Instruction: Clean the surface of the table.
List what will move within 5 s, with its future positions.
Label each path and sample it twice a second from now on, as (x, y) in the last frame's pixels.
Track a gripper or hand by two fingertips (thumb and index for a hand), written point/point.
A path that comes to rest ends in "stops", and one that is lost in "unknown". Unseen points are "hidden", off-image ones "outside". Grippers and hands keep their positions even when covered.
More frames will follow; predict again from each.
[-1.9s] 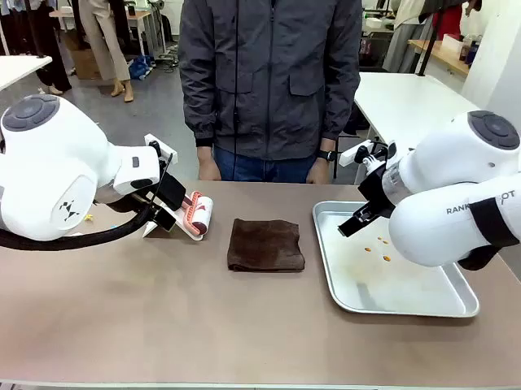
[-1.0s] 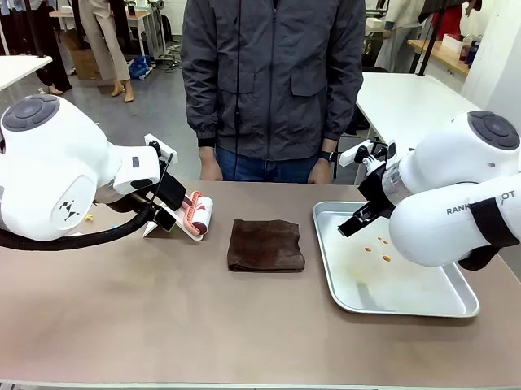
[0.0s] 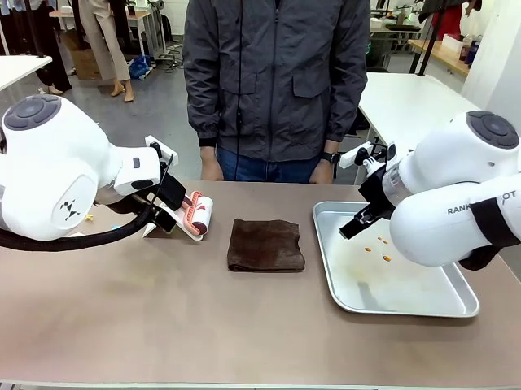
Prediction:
robot's left gripper: (170, 232)/(142, 214) (158, 242)/(127, 228) (107, 212)/(81, 213) outside outside outside outside (7, 146)/(3, 184) (121, 137)/(95, 168) (141, 157)/(109, 180) (150, 171)/(119, 193)
robot's right gripper: (369, 216)/(343, 235) (382, 242)/(352, 253) (422, 246)/(397, 236) (493, 222)/(505, 184) (504, 228)/outside (501, 231)/outside (499, 230)/outside (453, 208)/(455, 176) (360, 218)/(338, 196) (307, 218)/(279, 193) (298, 242)/(268, 223)

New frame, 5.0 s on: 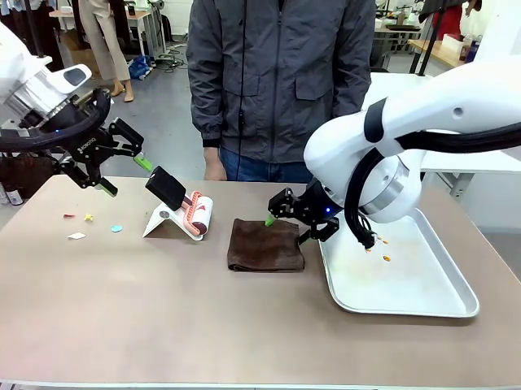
robot's left gripper: (150, 171)/(119, 193) (151, 172)/(119, 194) (153, 168)/(122, 189) (157, 168)/(128, 185) (167, 167)/(141, 185) (170, 170)/(144, 188) (170, 169)/(145, 187) (169, 174)/(150, 186) (167, 179)/(157, 186) (171, 182)/(165, 186) (171, 181)/(165, 185)
robot's right gripper: (298, 242)/(268, 223) (299, 243)/(268, 224) (302, 247)/(269, 233) (303, 240)/(268, 230) (300, 235)/(265, 228) (304, 233)/(268, 229) (307, 240)/(272, 236) (298, 242)/(274, 238) (289, 245)/(278, 243) (283, 244)/(279, 243) (282, 244)/(279, 243)

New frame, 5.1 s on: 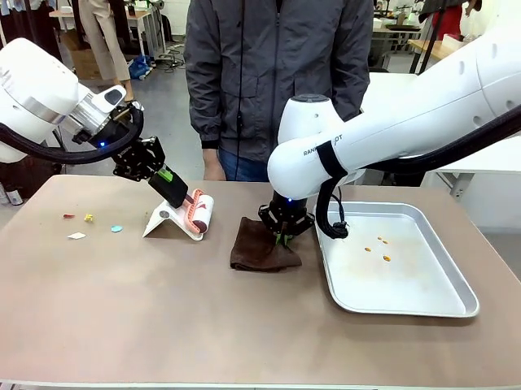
pink lint roller with black handle: (183, 200) (183, 186) (178, 175) (133, 177) (95, 188) (90, 200) (83, 197) stops
brown cloth: (264, 246) (262, 240) (263, 230) (284, 237) (338, 218) (394, 201) (420, 210) (426, 212) stops
hand on the left: (225, 184)/(217, 193) (225, 184)/(218, 193) (225, 184)/(218, 193) (225, 184)/(218, 193) (226, 184)/(219, 193) (227, 184)/(219, 192) (227, 184)/(220, 192) (226, 183)/(219, 191) (225, 183)/(218, 191) (225, 182)/(218, 190) (168, 158)/(148, 170)
robot's left gripper: (171, 181)/(165, 185) (170, 167)/(164, 171) (159, 158)/(155, 164) (106, 158)/(105, 167) (60, 187)/(62, 195) (58, 185)/(61, 193) (51, 188)/(55, 195) stops
robot's right gripper: (282, 243)/(279, 243) (278, 231)/(275, 229) (263, 213)/(261, 210) (283, 221)/(282, 218) (350, 195)/(351, 191) (417, 182)/(419, 178) (437, 191)/(439, 187) stops

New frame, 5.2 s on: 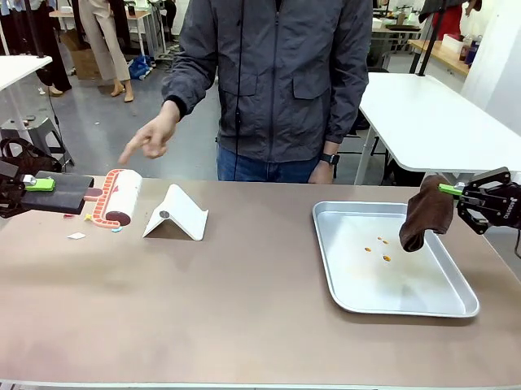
pink lint roller with black handle: (83, 196) (83, 196) (71, 194) (33, 197) (1, 202) (0, 210) (1, 207) (5, 202) (15, 200) (22, 209) (23, 215)
hand on the left: (145, 149)/(121, 163) (144, 155)/(116, 168) (144, 159)/(113, 172) (143, 159)/(112, 173) (142, 159)/(112, 173) (142, 159)/(112, 173) (143, 160)/(113, 173) (143, 160)/(113, 173) (143, 162)/(112, 175) (141, 163)/(111, 176) (138, 165)/(109, 178)
robot's left gripper: (53, 187)/(56, 195) (53, 187)/(56, 195) (46, 186)/(49, 194) outside outside outside outside outside outside outside outside

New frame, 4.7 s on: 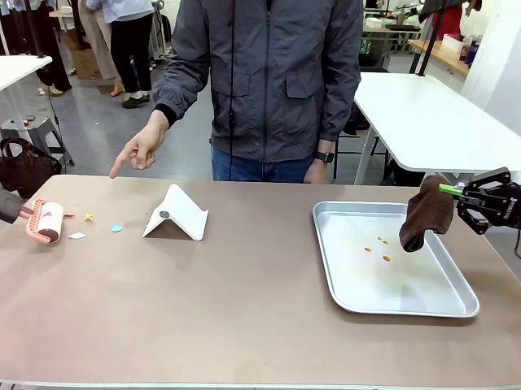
pink lint roller with black handle: (24, 214) (22, 215) (32, 213) (46, 210) (62, 207) (81, 205) (85, 205) (101, 204) (99, 197) (67, 190) (36, 183)
red paper scrap: (68, 216) (68, 216) (68, 216) hidden hidden (116, 199) (122, 202) hidden hidden hidden hidden
yellow paper scrap: (89, 218) (89, 218) (89, 218) (89, 218) hidden hidden hidden (126, 199) (132, 197) (101, 185) (70, 173)
white paper scrap: (77, 236) (77, 236) (77, 236) (77, 236) hidden hidden hidden (133, 228) (131, 223) hidden hidden
hand on the left: (140, 164)/(111, 177) (136, 165)/(107, 179) (134, 166)/(107, 180) (194, 167)/(197, 174) (199, 182)/(194, 191) (196, 200)/(190, 208) (204, 183)/(198, 191) (235, 184)/(228, 193) (248, 182)/(242, 191) (244, 183)/(237, 192) (240, 184)/(232, 193)
hand on the right: (304, 184)/(310, 193) (296, 182)/(302, 191) (292, 181)/(298, 190) (291, 181)/(297, 190) (298, 183)/(303, 192) (309, 195)/(313, 203) (311, 184)/(317, 193) (323, 185)/(328, 194) (332, 186)/(336, 195) stops
robot's left gripper: outside outside (3, 197)/outside (21, 194)/(15, 201) (39, 192)/(33, 197) (61, 188)/(56, 194) (66, 187)/(60, 193) (83, 188)/(78, 193) (79, 178)/(74, 183) (40, 150)/(36, 156) outside

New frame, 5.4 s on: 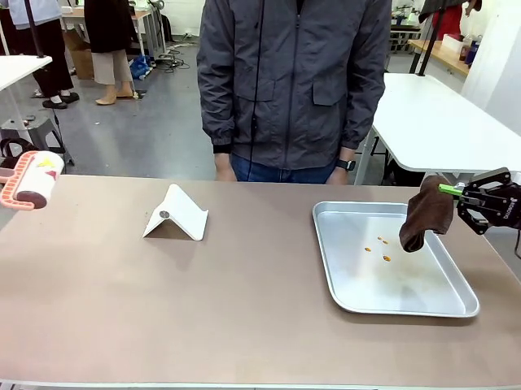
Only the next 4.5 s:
brown cloth: (427, 212) (427, 212) (427, 212) (427, 212) (427, 212) (420, 220) (413, 230) (410, 241) (405, 247) (397, 246)
red paper scrap: (51, 174) (47, 176) (42, 179) stops
yellow paper scrap: (46, 163) (41, 165) (37, 167) stops
robot's right gripper: (437, 193)/(438, 189) (437, 193)/(438, 189) (437, 193)/(438, 189) (437, 193)/(438, 189) (437, 193)/(438, 189) (432, 198)/(433, 194) (418, 212)/(417, 210) (414, 226)/(412, 224) (403, 237)/(401, 235) (388, 241)/(386, 239)

